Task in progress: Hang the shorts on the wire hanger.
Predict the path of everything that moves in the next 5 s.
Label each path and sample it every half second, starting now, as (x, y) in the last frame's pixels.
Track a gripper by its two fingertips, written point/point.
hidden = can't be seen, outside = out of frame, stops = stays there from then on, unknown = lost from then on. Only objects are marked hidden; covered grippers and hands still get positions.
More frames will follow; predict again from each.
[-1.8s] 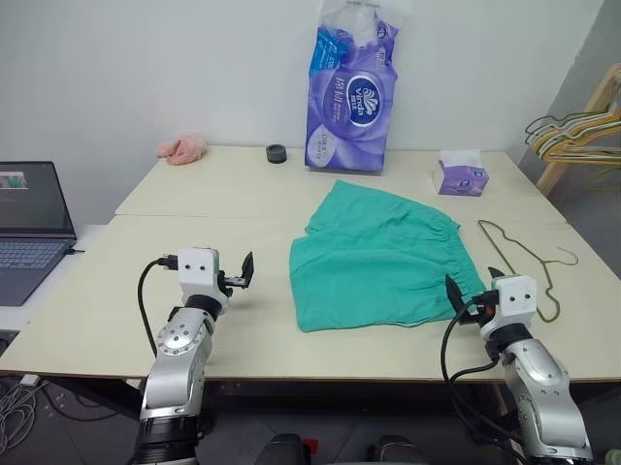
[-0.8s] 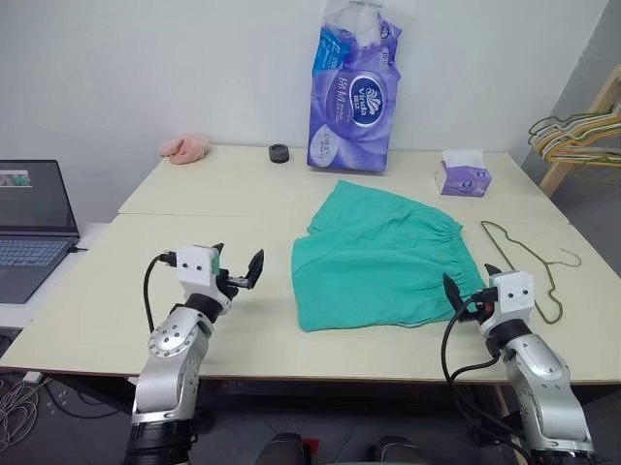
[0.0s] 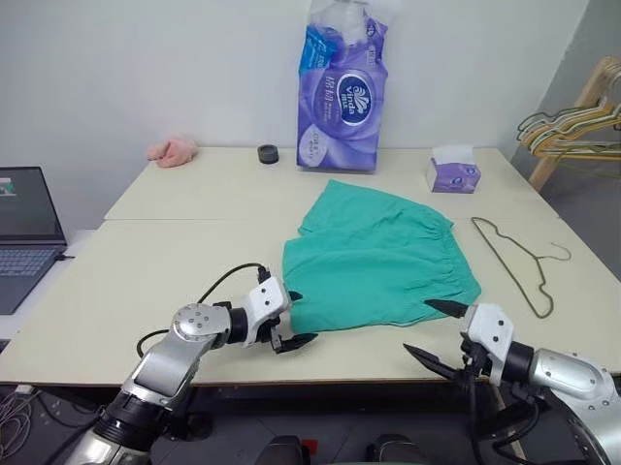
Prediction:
green shorts: (375, 259) (373, 258) (369, 258) (363, 260) (358, 288) (355, 317) (356, 319) (354, 319) (351, 320) stops
green wire hanger: (521, 262) (519, 261) (513, 259) (508, 258) (509, 257) (512, 255) (514, 254) (512, 252) (507, 250) (506, 250) (495, 246)
left gripper: (303, 296)/(318, 334) (308, 308)/(312, 321) (308, 305)/(310, 309) (294, 313)/(297, 318) (275, 368)/(279, 375) (267, 414)/(271, 428) (292, 356)/(300, 384) (314, 289)/(328, 323) (331, 266)/(345, 301) (343, 269)/(354, 307) (333, 252)/(348, 287)
right gripper: (403, 344)/(424, 301) (438, 330)/(460, 292) (447, 309)/(447, 273) (435, 301)/(431, 286) (439, 334)/(433, 327) (447, 372)/(440, 366) (455, 323)/(459, 300) (487, 272)/(509, 246) (510, 270)/(542, 251) (516, 281)/(538, 266) (521, 280)/(528, 272)

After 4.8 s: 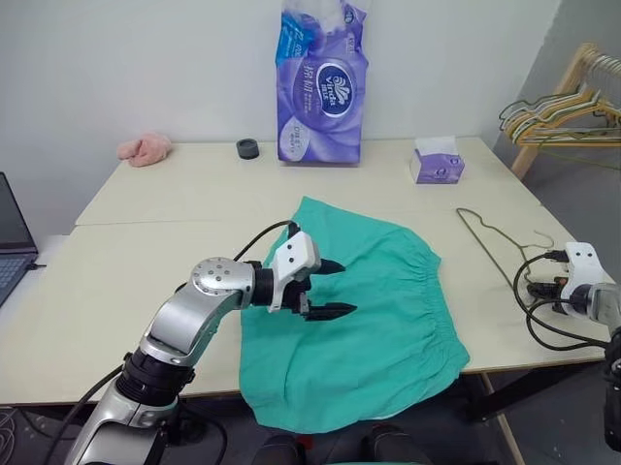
green wire hanger: (508, 252) (475, 238) (442, 224) (385, 230) (344, 235) (343, 236) (341, 237) (350, 253) (363, 279) (370, 291) (370, 293)
left gripper: (345, 269)/(357, 307) (315, 227)/(334, 256) (285, 185)/(311, 204) (288, 228)/(305, 252) (297, 265)/(308, 294) (303, 272)/(311, 291) (309, 278)/(315, 287) (313, 287)/(317, 295) (317, 301)/(318, 310) (320, 306)/(321, 316) (323, 302)/(322, 315)
right gripper: (527, 288)/(536, 279) (511, 268)/(518, 262) (496, 249)/(500, 244) (448, 240)/(451, 234) (415, 234)/(417, 229) (408, 250)/(414, 231) (400, 266)/(411, 233) (404, 289)/(417, 247) (403, 316)/(412, 275) (405, 326)/(410, 299) (408, 324)/(410, 316)

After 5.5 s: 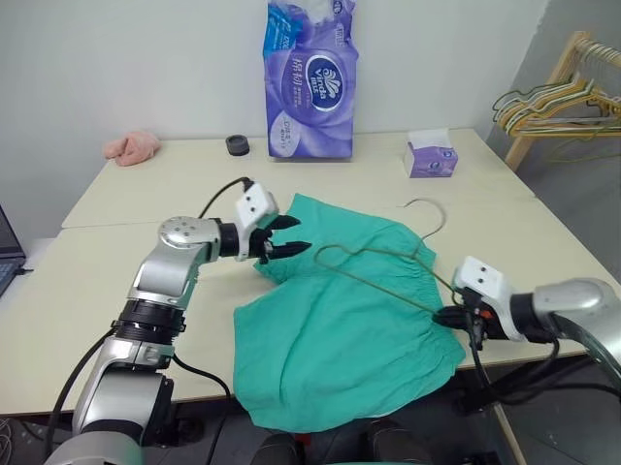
green shorts: (343, 319) (343, 319) (343, 319) (342, 317) (341, 315) (340, 311) (337, 308) (329, 323) stops
green wire hanger: (401, 268) (463, 303) (512, 336) (487, 315) (463, 291) (439, 264) (411, 242) (378, 263) (368, 267) (368, 266) (369, 257)
left gripper: (301, 222)/(312, 244) (302, 245)/(311, 267) (321, 272)/(325, 296) (315, 264)/(320, 288) (309, 257)/(315, 280) (302, 239)/(311, 263) (297, 197)/(312, 229) (315, 221)/(315, 263) (320, 248)/(320, 282) (319, 271)/(321, 278) (315, 270)/(317, 276)
right gripper: (431, 319)/(434, 313) (476, 361)/(479, 356) (510, 397)/(514, 392) (486, 372)/(489, 367) (460, 340)/(463, 335) (437, 309)/(439, 304) (424, 289)/(427, 284) (412, 304)/(415, 298) (405, 303)/(408, 297) (413, 303)/(417, 291) (453, 313)/(461, 272)

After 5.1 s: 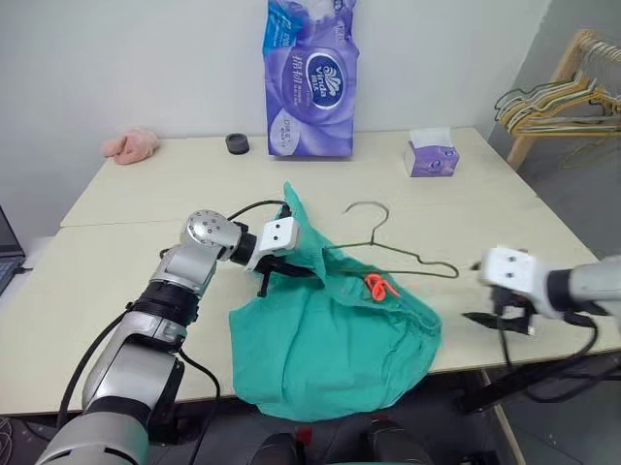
green shorts: (327, 322) (326, 321) (326, 321) (332, 320) (340, 319) (353, 316) (378, 311) (380, 311) stops
green wire hanger: (370, 255) (367, 254) (366, 251) (361, 260) (354, 271) (357, 276) (375, 269) (378, 270) (383, 272) stops
left gripper: (314, 269)/(316, 275) (313, 269)/(315, 275) (312, 268)/(314, 274) (305, 275)/(307, 281) (297, 284)/(298, 290) (301, 284)/(303, 290) (322, 276)/(324, 282) (324, 278)/(326, 284) (327, 280)/(329, 286) (330, 282)/(332, 288) (331, 273)/(333, 285)
right gripper: (461, 315)/(470, 268) (435, 342)/(456, 316) (410, 337)/(427, 323) (419, 329)/(431, 320) (434, 322)/(441, 316) (435, 306)/(440, 302) (427, 280)/(431, 275) (434, 288)/(440, 276) (442, 299)/(451, 277) (450, 310)/(463, 279) (443, 302)/(451, 281)

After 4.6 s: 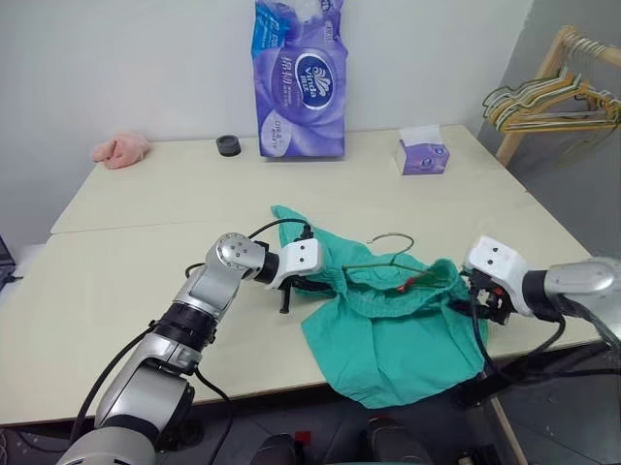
green shorts: (384, 310) (383, 310) (382, 311) (382, 309) (382, 306) (386, 309) (392, 312) (396, 305) (395, 304) (407, 301) (429, 295)
green wire hanger: (388, 273) (388, 270) (387, 266) (390, 262) (393, 261) (400, 270) (410, 271) (419, 251) (414, 248) (446, 242) (507, 234)
left gripper: (330, 282)/(332, 288) (331, 271)/(334, 284) (333, 261)/(336, 280) (319, 247)/(324, 265) (302, 239)/(305, 247) (294, 231)/(296, 237) (290, 225)/(291, 230) (290, 231)/(292, 235) (296, 220)/(303, 234) (335, 212)/(343, 236) (392, 214)/(398, 241)
right gripper: (446, 305)/(458, 273) (442, 301)/(449, 282) (438, 297)/(441, 292) (439, 296)/(442, 290) (441, 297)/(445, 291) (450, 306)/(454, 300) (461, 307)/(464, 301) (466, 290)/(470, 285) (460, 291)/(464, 286) (470, 297)/(474, 293) (494, 305)/(499, 302)

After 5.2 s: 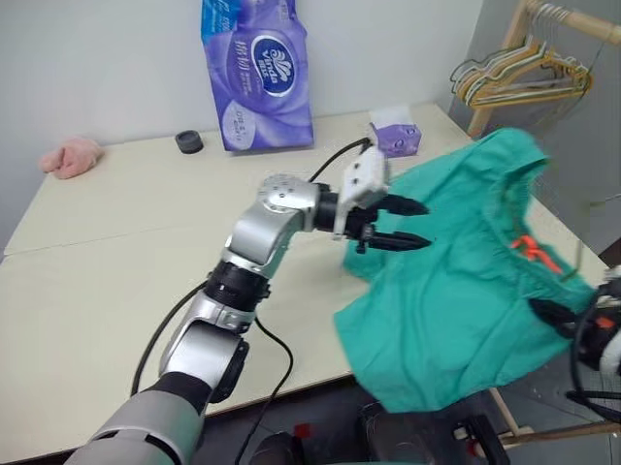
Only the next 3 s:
green shorts: (463, 279) (574, 255) (595, 257) (592, 262) (590, 260) (585, 257) (583, 255)
left gripper: (430, 210)/(433, 243) (520, 202)/(520, 243) (556, 193)/(556, 237) (587, 191)/(586, 236) (592, 187)/(591, 233) (597, 176)/(596, 222) (598, 174)/(597, 221)

